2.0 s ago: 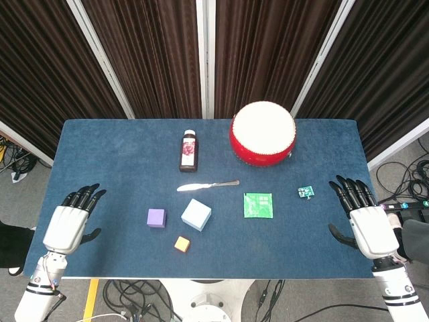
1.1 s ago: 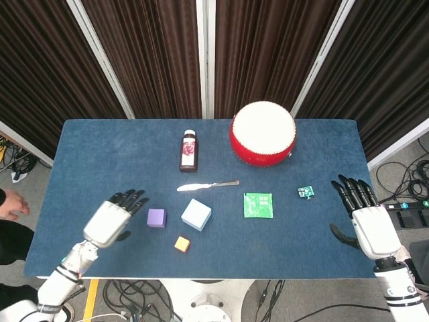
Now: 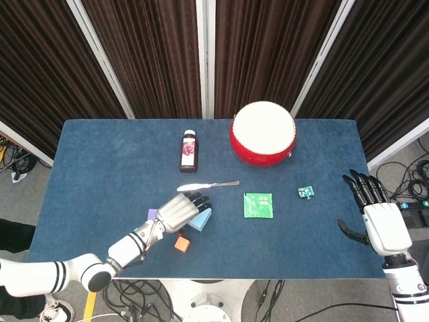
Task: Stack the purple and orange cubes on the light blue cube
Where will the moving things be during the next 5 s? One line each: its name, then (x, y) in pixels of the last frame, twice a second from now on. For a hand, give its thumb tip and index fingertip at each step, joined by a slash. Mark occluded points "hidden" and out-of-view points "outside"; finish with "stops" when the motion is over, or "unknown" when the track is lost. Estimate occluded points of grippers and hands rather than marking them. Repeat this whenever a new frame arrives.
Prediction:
light blue cube: (196, 215) (196, 215) (196, 215) (197, 213) (192, 203) (160, 178) (150, 180) stops
left robot hand: (184, 229)/(211, 205) (184, 227)/(211, 206) (185, 226)/(212, 205) (187, 223)/(209, 202) (182, 213)/(200, 187) (152, 191)/(166, 163) (145, 193)/(154, 164) (144, 192)/(154, 164) (145, 193)/(156, 165) (146, 193)/(158, 161) (141, 200)/(153, 164)

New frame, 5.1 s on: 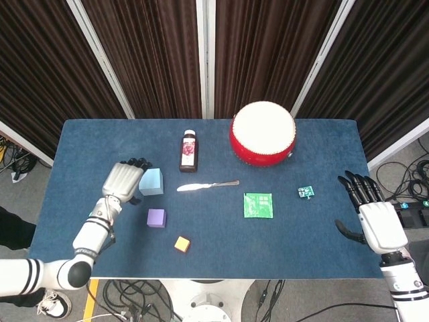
purple cube: (157, 218) (157, 218) (157, 218) (157, 218) (157, 218) (156, 218) (150, 215) (134, 196) (142, 182) (146, 178) (147, 177)
left robot hand: (140, 201)/(152, 164) (141, 235)/(153, 202) (143, 230)/(155, 202) (146, 229)/(156, 203) (147, 228)/(156, 205) (148, 227)/(156, 207) (143, 224)/(148, 203) (128, 209)/(130, 183) (138, 193)/(140, 169) (142, 188)/(145, 165) (142, 187)/(147, 164)

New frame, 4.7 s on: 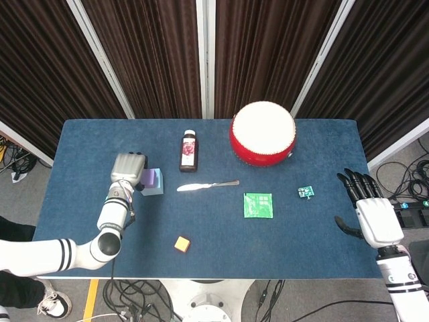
left robot hand: (142, 188)/(146, 165) (143, 186)/(147, 164) (142, 185)/(146, 163) (140, 184)/(144, 162) (142, 185)/(145, 160) (143, 182)/(144, 145) (144, 212)/(151, 176) (155, 243)/(168, 216) (165, 253)/(182, 232) (171, 251)/(186, 229) (172, 250)/(188, 227)

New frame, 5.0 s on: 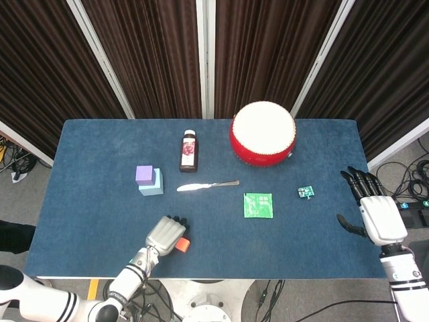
orange cube: (182, 244) (182, 244) (182, 244) (178, 244) (153, 221) (141, 189) (142, 169) stops
left robot hand: (172, 250)/(188, 227) (175, 251)/(192, 231) (176, 251)/(190, 237) (172, 250)/(185, 237) (147, 231)/(156, 212) (138, 199)/(142, 180) (141, 178)/(142, 159) stops
right robot hand: (338, 215)/(341, 172) (342, 215)/(347, 170) (343, 214)/(348, 170) (344, 213)/(350, 169) (343, 213)/(348, 169) (340, 214)/(345, 170) (339, 214)/(342, 170) stops

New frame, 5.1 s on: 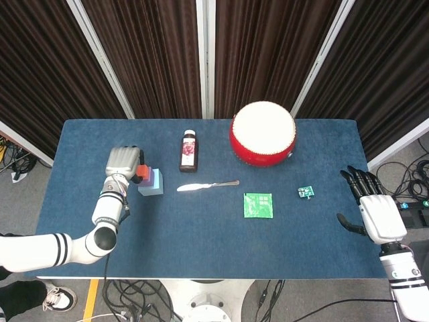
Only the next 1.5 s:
left robot hand: (141, 180)/(142, 162) (144, 181)/(147, 148) (139, 175)/(145, 134) (98, 195)/(103, 156)
right robot hand: (338, 214)/(340, 171) (338, 214)/(341, 171) (340, 215)/(343, 171) (331, 219)/(332, 175)

